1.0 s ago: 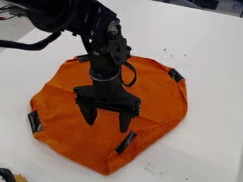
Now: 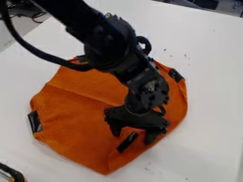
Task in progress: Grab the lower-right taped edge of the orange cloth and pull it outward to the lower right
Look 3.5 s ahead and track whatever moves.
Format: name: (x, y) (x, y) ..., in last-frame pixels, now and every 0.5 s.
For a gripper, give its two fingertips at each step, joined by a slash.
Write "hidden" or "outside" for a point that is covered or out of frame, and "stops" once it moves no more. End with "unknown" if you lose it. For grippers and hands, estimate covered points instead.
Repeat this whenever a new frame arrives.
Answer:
orange cloth: (107, 109) (111, 109) (114, 109) (117, 109) (121, 115) (124, 121) stops
black gripper: (117, 136)/(147, 144) (127, 135)/(151, 141) (138, 134)/(154, 137) (149, 132)/(157, 134) (158, 146)/(177, 151) (166, 160)/(198, 170) (176, 163)/(213, 174) (191, 169)/(230, 176)

